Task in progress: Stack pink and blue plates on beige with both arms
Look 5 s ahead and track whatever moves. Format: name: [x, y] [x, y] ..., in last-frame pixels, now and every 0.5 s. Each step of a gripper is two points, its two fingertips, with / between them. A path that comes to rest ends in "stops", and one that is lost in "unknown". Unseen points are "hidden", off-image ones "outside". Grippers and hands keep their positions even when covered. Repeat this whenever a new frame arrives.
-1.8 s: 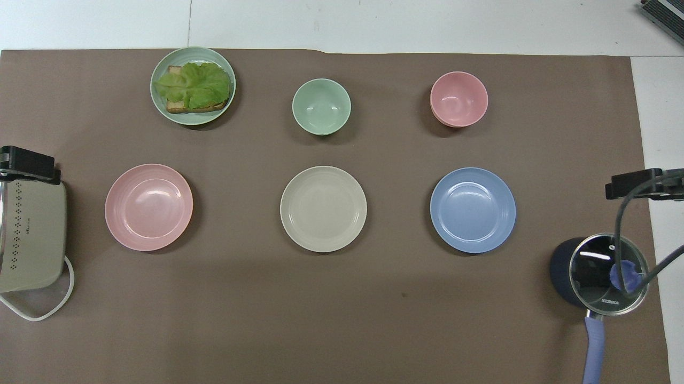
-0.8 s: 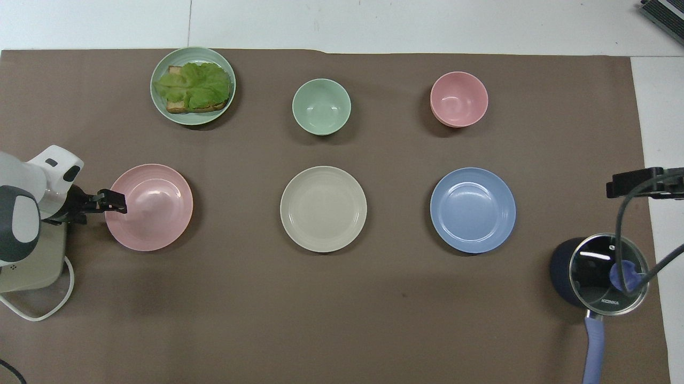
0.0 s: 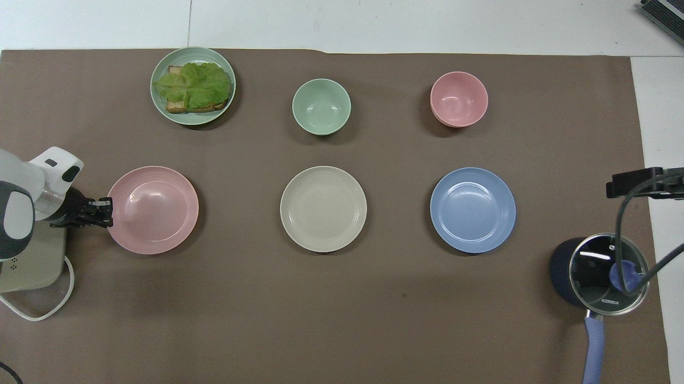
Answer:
pink plate: [153, 210] [175, 185] [274, 197] [318, 210] stops
robot's left gripper: [108, 221]/[105, 222] [126, 202]/[124, 203] [232, 213]/[230, 214] [278, 228]/[277, 229] [283, 225]/[281, 226] [284, 223]/[282, 224] [291, 212]/[272, 222] [230, 180]/[190, 196] [101, 154]/[46, 167] [64, 160]/[1, 166] [64, 160]/[2, 166]
robot's right gripper: [676, 192]/[612, 190] [677, 192]/[613, 190] [678, 193]/[615, 191] outside/[621, 191] [683, 196]/[620, 192] outside/[624, 192] [680, 198]/[619, 194] [626, 196]/[574, 194] [568, 207]/[526, 206] [539, 220]/[503, 218] [525, 220]/[506, 220]

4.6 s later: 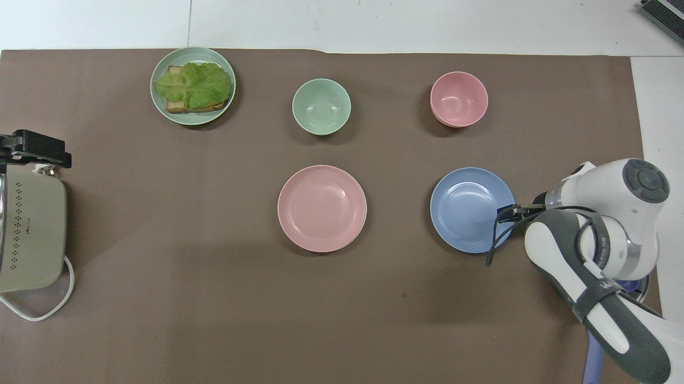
blue plate: [472, 210] [476, 212] [480, 210] [434, 203] [378, 197] [328, 206] [324, 207] stops
robot's right gripper: [537, 219]/[501, 218] [521, 220]/[509, 220] [524, 209]/[522, 210] [518, 191]/[516, 191] [425, 197]/[423, 197] [375, 209]/[373, 209] [360, 212]/[358, 211] [375, 207]/[353, 205] [447, 169]/[404, 167] [524, 162]/[473, 159] [628, 178]/[565, 175]

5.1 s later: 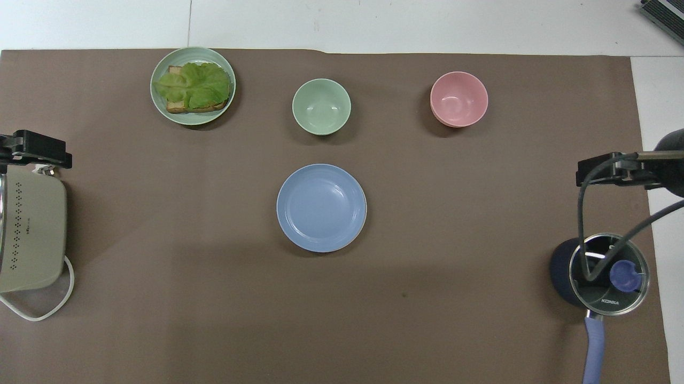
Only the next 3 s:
robot's right gripper: [645, 181]/[581, 179] [664, 193]/[599, 192] [674, 201]/[610, 201] stops

